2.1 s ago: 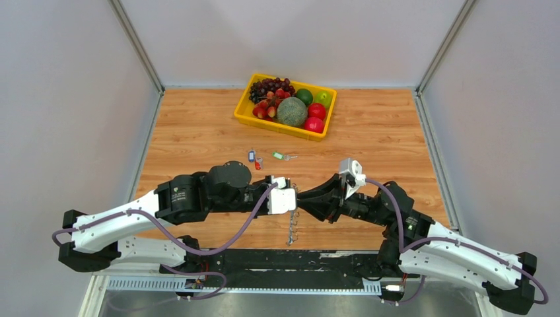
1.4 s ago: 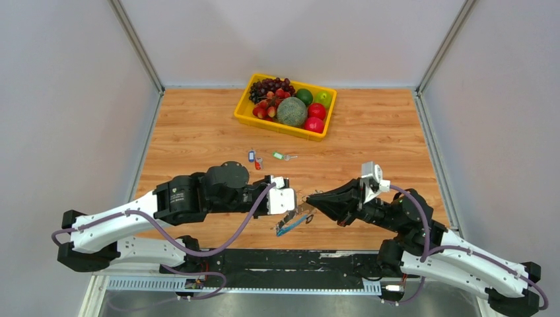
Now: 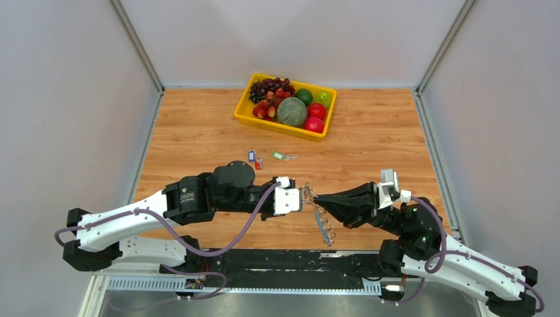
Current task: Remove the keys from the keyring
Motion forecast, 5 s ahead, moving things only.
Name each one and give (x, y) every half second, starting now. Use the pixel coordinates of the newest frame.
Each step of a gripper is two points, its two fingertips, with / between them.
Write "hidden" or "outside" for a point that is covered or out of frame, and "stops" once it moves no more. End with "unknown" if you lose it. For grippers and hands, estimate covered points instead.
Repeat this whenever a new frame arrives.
metal keyring holder with blue handle: (318, 215) (318, 214) (318, 213) (319, 210) (313, 210) (315, 203) (316, 205) (302, 219) (298, 220) stops
key with black tag: hidden hidden hidden (303, 209) (303, 212) hidden hidden (312, 220) hidden hidden hidden
robot's right gripper: (315, 197)/(315, 197) (311, 195)/(311, 195) (319, 190)/(319, 190) (318, 191)/(318, 191) (314, 189)/(314, 189) (311, 181)/(311, 181) (313, 180)/(313, 180) (325, 192)/(330, 182) (305, 203)/(308, 194) (301, 212)/(303, 203) (298, 208)/(298, 205)

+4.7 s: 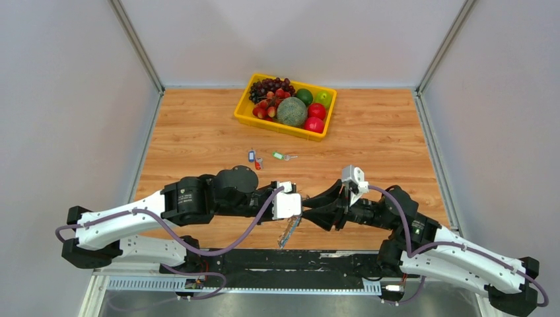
metal keyring holder with blue handle: (293, 222) (299, 221) (308, 220) (309, 219) (297, 217) (309, 211) (315, 213) (308, 221) (296, 225) (290, 228) (291, 228)
key with black tag: hidden hidden hidden (296, 218) hidden hidden hidden (297, 216) (284, 224) (276, 232) (277, 231)
robot's right gripper: (299, 212)/(301, 203) (299, 206)/(299, 206) (313, 202)/(313, 202) (311, 200)/(311, 199) (312, 204)/(314, 195) (305, 213)/(310, 195) (315, 204)/(321, 191) (306, 200)/(310, 191) (299, 209)/(301, 201) (297, 211)/(297, 211) (310, 210)/(310, 210)

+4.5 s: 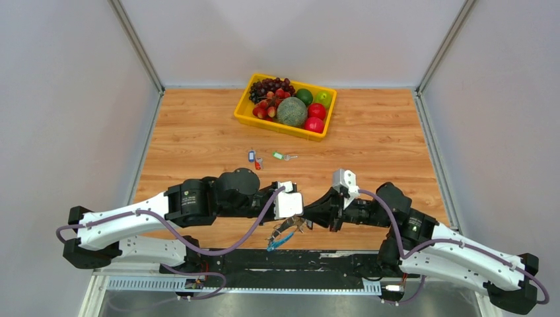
metal keyring holder with blue handle: (290, 228) (291, 228) (293, 228) (294, 227) (293, 224) (291, 222) (289, 221) (300, 210) hidden hidden (301, 215)
key with black tag: (276, 232) (277, 231) (278, 230) (279, 229) (276, 229) (276, 230) (280, 230) (299, 230) hidden hidden (288, 240)
key with black tag: (309, 225) (309, 226) (310, 227) (310, 227) (309, 224) hidden hidden hidden hidden hidden (288, 237)
robot's left gripper: (295, 208)/(295, 208) (297, 207)/(297, 207) (297, 207)/(297, 207) (296, 204)/(296, 204) (293, 203)/(293, 203) (292, 198)/(292, 198) (294, 196)/(294, 196) (295, 194)/(295, 194) (297, 195)/(297, 195) (292, 199)/(292, 199) (293, 203)/(293, 203)
robot's right gripper: (297, 211)/(297, 211) (310, 210)/(310, 210) (309, 210)/(309, 210) (303, 213)/(303, 213) (298, 213)/(298, 213) (294, 211)/(294, 211) (294, 215)/(297, 202) (313, 209)/(320, 190) (316, 202)/(323, 190) (315, 203)/(318, 198) (307, 210)/(310, 204)

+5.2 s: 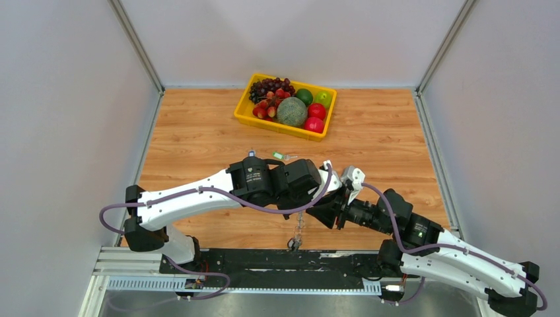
metal keyring holder with blue handle: (301, 219) (301, 217) (304, 213) (306, 212) (305, 215) (306, 215) (300, 215) (299, 215) (305, 215) (311, 213) (310, 212)
key with black tag: (291, 243) (287, 243) (287, 238) (285, 235) (280, 238) (277, 230) (272, 211) hidden hidden (298, 246) (291, 241)
key with black tag: (297, 243) (286, 238) (278, 235) (276, 236) hidden hidden hidden hidden hidden (296, 230) (288, 230)
robot's right gripper: (306, 210)/(309, 203) (302, 213)/(304, 207) (305, 213)/(307, 206) (305, 210)/(306, 209) (309, 210)/(309, 210) (315, 210)/(315, 210) (319, 211)/(321, 204) (314, 221)/(314, 214) (304, 226)/(305, 217) (311, 216)/(316, 204) (310, 214)/(314, 201)

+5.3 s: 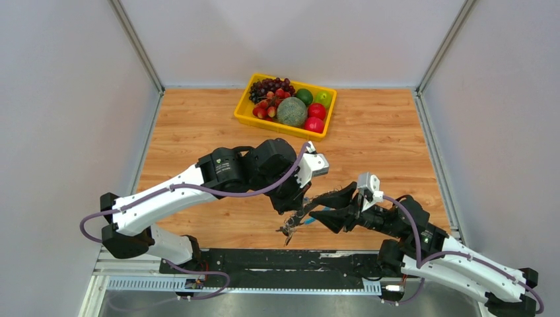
metal keyring holder with blue handle: (310, 211) (306, 215) (305, 217) (307, 215) (310, 213) (315, 199) (323, 195) (333, 189) (331, 182) (316, 179) (317, 168)
key with blue tag: hidden hidden hidden hidden (302, 195) (301, 191) (294, 183) hidden (263, 152) stops
key with black tag: (287, 238) (279, 238) (286, 248) (290, 244) (295, 240) (306, 229) (319, 229) (318, 213) (320, 205) (305, 202) (307, 194)
key with black tag: (283, 230) hidden (282, 239) (283, 234) (284, 229) hidden (312, 222) (318, 215) (313, 202) (300, 195) (302, 181)
robot's left gripper: (302, 209)/(302, 209) (303, 210)/(303, 210) (302, 208)/(302, 208) (298, 200)/(298, 200) (300, 203)/(300, 203) (304, 207)/(304, 207) (281, 180)/(281, 180) (267, 151)/(267, 151) (250, 145)/(271, 145) (232, 147)/(254, 147) (230, 147)/(252, 146)
robot's right gripper: (309, 212)/(312, 200) (304, 210)/(309, 197) (306, 201)/(306, 201) (309, 200)/(309, 200) (311, 200)/(311, 200) (312, 197)/(312, 197) (334, 186)/(334, 186) (334, 185)/(334, 185) (333, 180)/(333, 180) (318, 167)/(318, 167) (319, 150)/(327, 150)

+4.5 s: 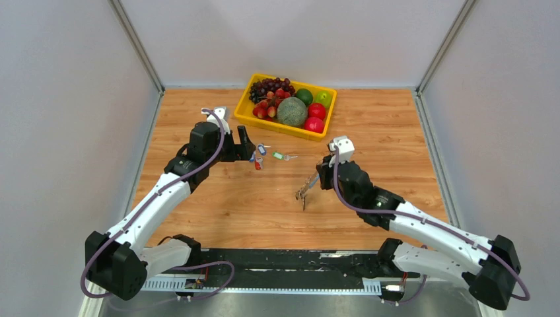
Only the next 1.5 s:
metal keyring holder with blue handle: (315, 179) (317, 168) (319, 161) (319, 161)
key with black tag: (304, 202) (307, 193) (309, 188) (309, 188)
key with black tag: (299, 194) (301, 180) (292, 165) (292, 165)
robot's left gripper: (232, 147)/(254, 147) (229, 148)/(252, 147) (224, 155)/(246, 152) (210, 137)/(234, 137)
robot's right gripper: (318, 166)/(319, 166) (318, 150)/(331, 149) (344, 137)/(371, 143) (386, 133)/(416, 137)

